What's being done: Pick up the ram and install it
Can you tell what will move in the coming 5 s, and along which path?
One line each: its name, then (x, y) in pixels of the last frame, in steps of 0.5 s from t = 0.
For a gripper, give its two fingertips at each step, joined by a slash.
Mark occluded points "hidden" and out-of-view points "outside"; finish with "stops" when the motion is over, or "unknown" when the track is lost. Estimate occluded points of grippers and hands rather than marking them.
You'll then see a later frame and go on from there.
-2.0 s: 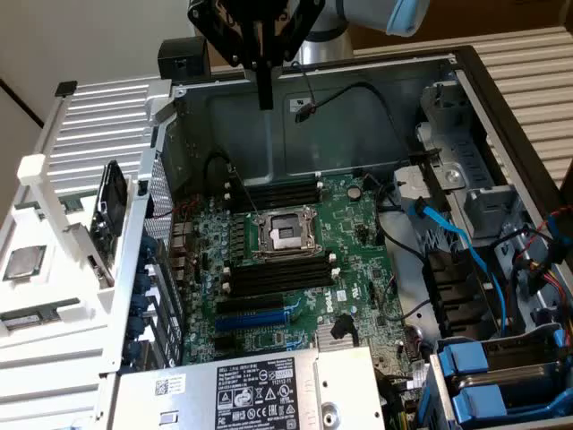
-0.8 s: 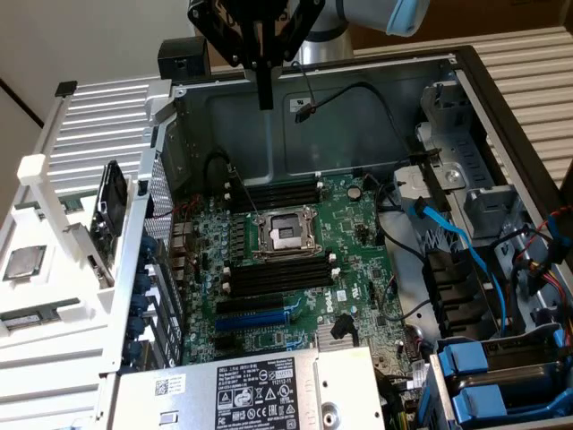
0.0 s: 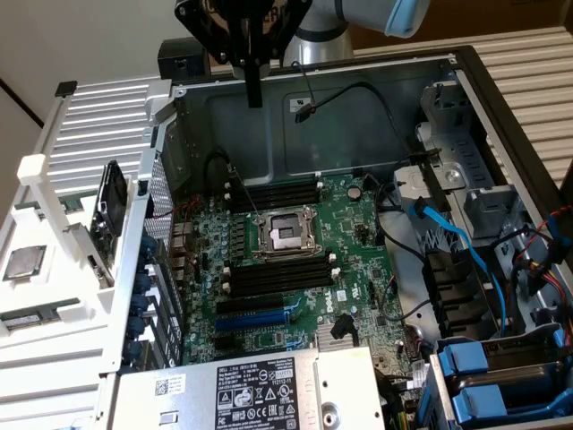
black two-finger gripper: (252, 107)/(259, 107) (237, 109)/(243, 109) (210, 113)/(217, 112) (179, 115)/(185, 115) (149, 119)/(155, 118) (110, 124)/(117, 123) (72, 129)/(79, 128) (41, 133)/(48, 133) (19, 137)/(26, 136) (5, 139)/(13, 138) outside

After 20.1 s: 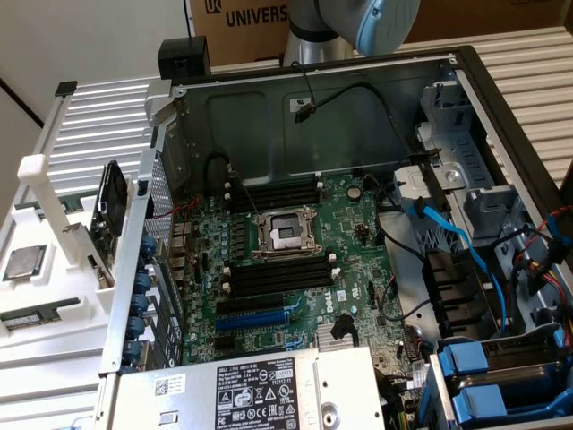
black two-finger gripper: outside outside outside outside outside (4, 274)/(7, 268) (9, 282)/(12, 276) (15, 290)/(17, 284) (21, 299)/(24, 292) (21, 304)/(26, 290) (27, 309)/(31, 292)

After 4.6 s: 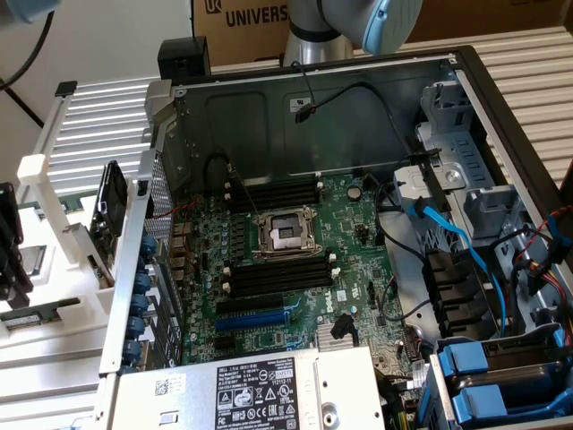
black two-finger gripper: (21, 305)/(27, 289) (28, 309)/(33, 293) (33, 313)/(38, 297) (38, 315)/(42, 300) (39, 316)/(43, 300) (40, 316)/(44, 301) (40, 316)/(44, 302) stops

